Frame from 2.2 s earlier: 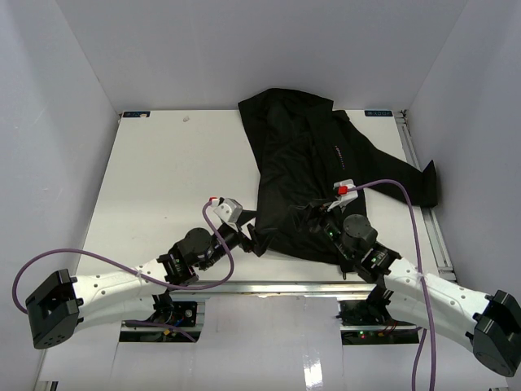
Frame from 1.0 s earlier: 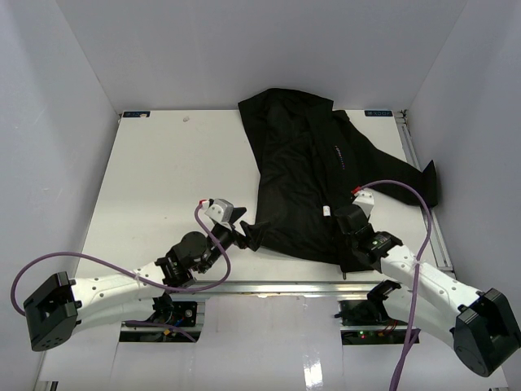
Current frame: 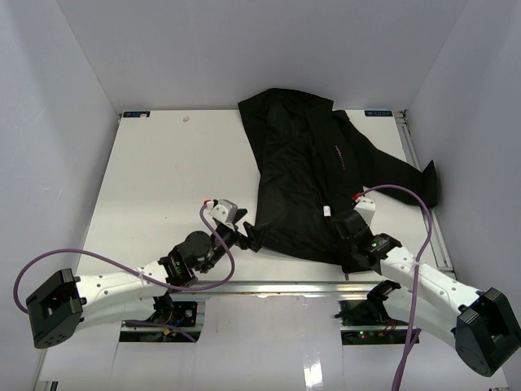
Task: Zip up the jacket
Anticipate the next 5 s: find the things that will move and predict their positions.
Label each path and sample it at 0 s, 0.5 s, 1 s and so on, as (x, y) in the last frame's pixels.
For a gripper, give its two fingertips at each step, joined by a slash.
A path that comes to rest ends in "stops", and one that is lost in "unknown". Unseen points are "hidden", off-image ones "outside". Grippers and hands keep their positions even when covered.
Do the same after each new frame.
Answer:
robot's left gripper: (248, 210)/(270, 223) (248, 210)/(270, 223) (248, 210)/(270, 223) (256, 215)/(275, 230) (256, 216)/(276, 231) (256, 215)/(275, 230) (256, 214)/(275, 229) (257, 215)/(276, 230) (262, 220)/(279, 235) (284, 235)/(296, 253) (298, 242)/(308, 259)
robot's right gripper: (337, 237)/(348, 239) (338, 243)/(346, 245) (344, 242)/(344, 242) (340, 232)/(340, 232) (334, 237)/(344, 238) (338, 244)/(349, 245) (343, 244)/(348, 245) (344, 244)/(344, 244) (331, 229)/(331, 229) (316, 234)/(316, 234) (309, 235)/(309, 235)

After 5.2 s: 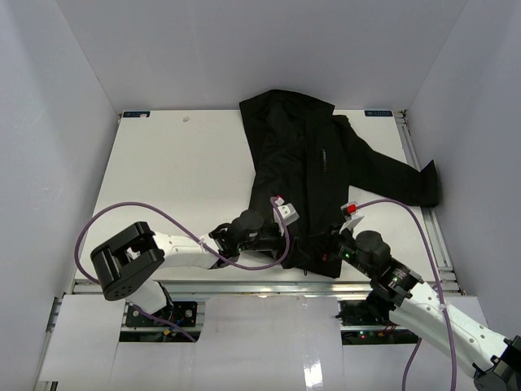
robot's left gripper: (301, 242)/(310, 259) (306, 249)/(311, 258) (311, 257)/(311, 257) (310, 255)/(310, 255) (306, 246)/(306, 246) (307, 244)/(307, 244) (308, 245)/(308, 245) (306, 244)/(306, 244) (305, 243)/(305, 243) (304, 242)/(304, 242) (301, 240)/(301, 240)
robot's right gripper: (307, 238)/(307, 238) (306, 239)/(306, 239) (303, 239)/(311, 235) (304, 245)/(312, 240) (304, 250)/(312, 245) (302, 250)/(306, 246) (300, 250)/(302, 248) (300, 250)/(301, 249) (302, 250)/(303, 248) (305, 246)/(314, 240) (306, 245)/(311, 240)

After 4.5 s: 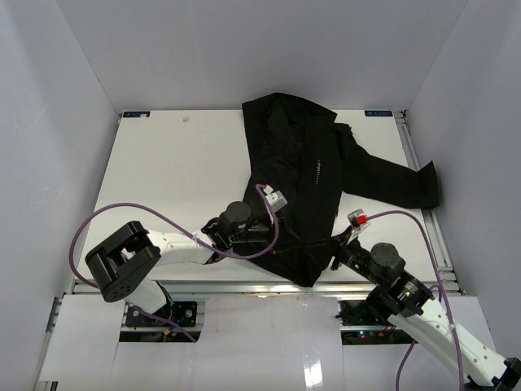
robot's left gripper: (304, 242)/(304, 242) (302, 240)/(302, 240) (302, 241)/(302, 241) (303, 242)/(303, 242) (304, 243)/(304, 243) (300, 239)/(303, 246) (291, 241)/(295, 248) (290, 245)/(294, 250) (252, 160)/(265, 158) (246, 201)/(255, 198) (250, 196)/(262, 194)
robot's right gripper: (304, 248)/(313, 242) (306, 245)/(311, 240) (300, 248)/(305, 244) (298, 249)/(304, 244) (298, 249)/(300, 246) (299, 247)/(299, 247) (301, 245)/(301, 245) (304, 242)/(304, 242) stops

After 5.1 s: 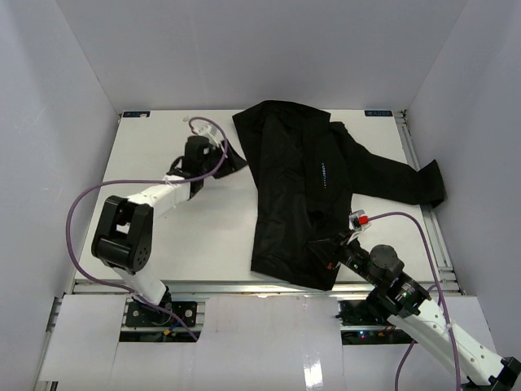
black jacket: (315, 187) (315, 187) (315, 187) (315, 187) (309, 187) (285, 174) (289, 184) (290, 188) (292, 196) stops
robot's left gripper: (235, 169)/(247, 164) (225, 131)/(234, 128) (227, 134)/(236, 131) (245, 128)/(252, 127) (234, 126)/(234, 126) (220, 92)/(220, 92) (243, 98)/(243, 98) (235, 101)/(235, 101) (289, 149)/(289, 149) (278, 147)/(293, 152) (222, 199)/(237, 203)

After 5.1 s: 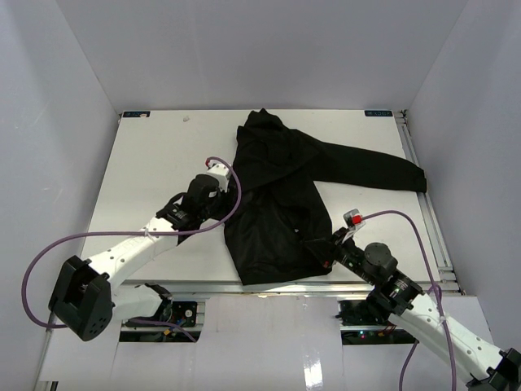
black jacket: (291, 194) (291, 194) (291, 194) (291, 194) (289, 193) (282, 196) (276, 202) stops
robot's left gripper: (220, 203)/(235, 206) (221, 203)/(228, 205) (221, 203)/(230, 205) (225, 193)/(225, 193) (220, 185)/(220, 185) (212, 161)/(212, 161) (238, 195)/(238, 195) (238, 194)/(249, 197) (222, 244)/(235, 247) (224, 252)/(237, 255) (247, 228)/(247, 228)

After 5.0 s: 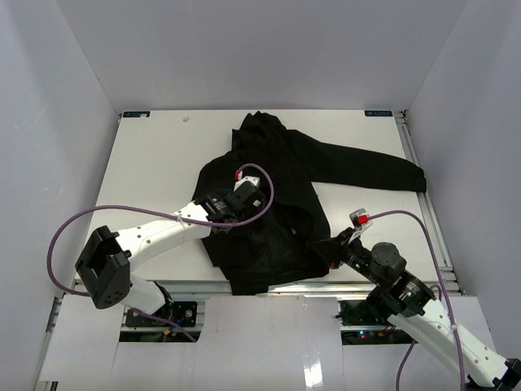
robot's left gripper: (245, 231)/(245, 231) (253, 234)/(265, 238) (234, 244)/(249, 247) (232, 266)/(247, 269) (246, 269)/(250, 269) (237, 265)/(248, 266) (231, 266)/(249, 267) (247, 266)/(250, 266) (236, 270)/(245, 271) (231, 270)/(246, 272) (231, 271)/(246, 274)

